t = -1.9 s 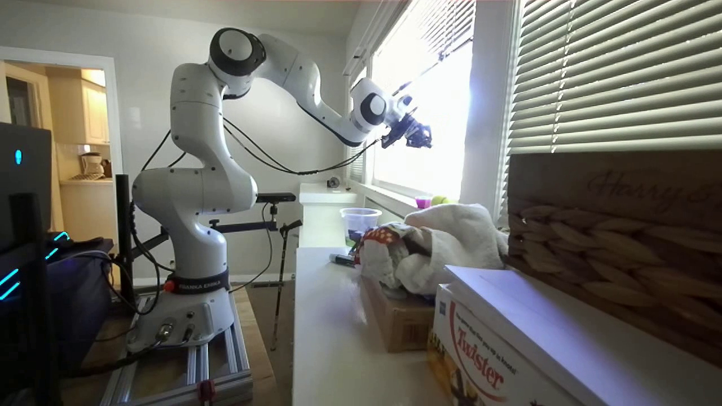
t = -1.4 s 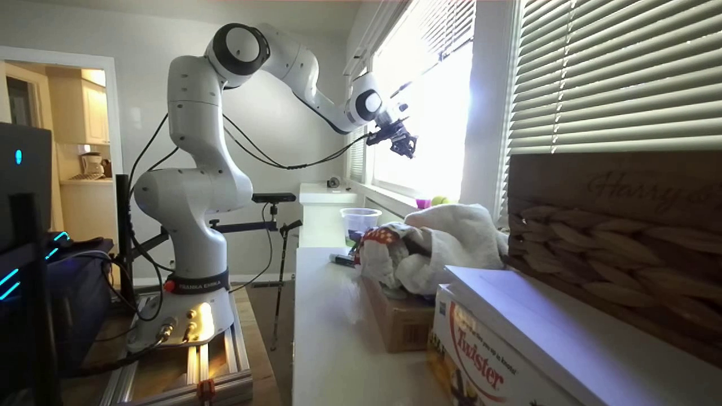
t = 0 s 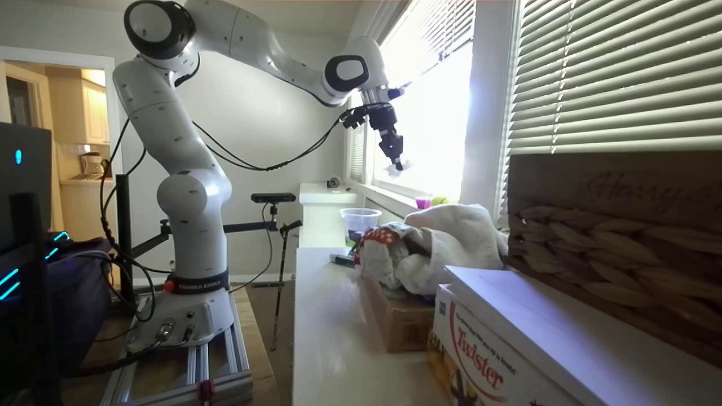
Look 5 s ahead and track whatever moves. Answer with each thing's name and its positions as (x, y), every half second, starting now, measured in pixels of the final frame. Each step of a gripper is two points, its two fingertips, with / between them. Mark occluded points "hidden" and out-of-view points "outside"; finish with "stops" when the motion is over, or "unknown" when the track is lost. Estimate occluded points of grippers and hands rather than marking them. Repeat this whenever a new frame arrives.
crumpled white wrapper: (398, 168) (396, 187) (393, 205) (391, 220) hidden hidden hidden hidden hidden hidden hidden
gripper: (399, 170)/(398, 170) (396, 191)/(396, 191) (391, 214)/(391, 214) (398, 231)/(398, 231) (412, 242)/(412, 242) (418, 243)/(418, 243) (418, 248)/(418, 247) (426, 242)/(425, 236) (425, 198)/(420, 192) (427, 157)/(413, 157) (427, 127)/(410, 131)

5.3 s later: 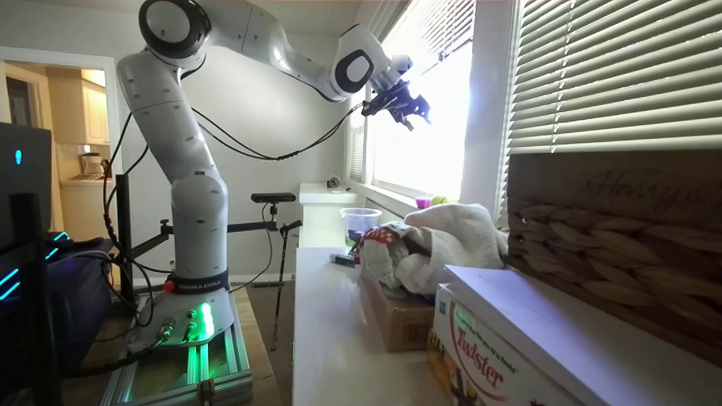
gripper: (431, 125)/(413, 130) (443, 134)/(424, 139) (443, 142)/(430, 145) (439, 145)/(436, 146) (437, 145)/(437, 145) (418, 137)/(418, 137) (398, 140)/(398, 140) stops

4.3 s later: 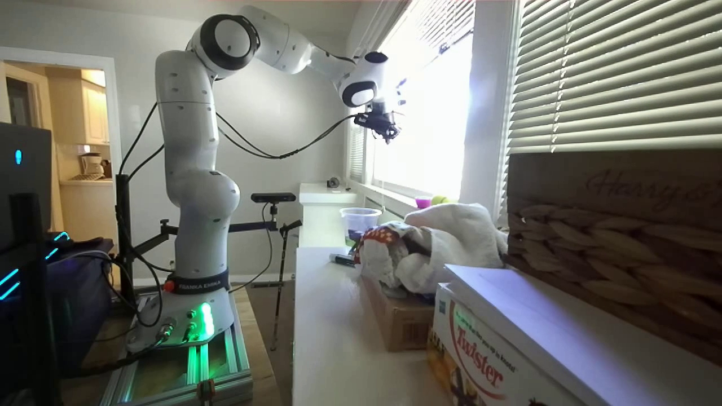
white window blind: (425, 32) (425, 39) (424, 45) (423, 53) (422, 63) (422, 73) (421, 80) (421, 87) stops
gripper: (388, 144)/(387, 144) (393, 145)/(393, 145) (395, 132)/(394, 132) (401, 110)/(400, 111) (409, 89)/(409, 89) (417, 69)/(417, 69) (423, 46)/(422, 46) (433, 29)/(433, 30) (439, 23)/(436, 25) (436, 41)/(422, 49) (422, 72)/(404, 80)

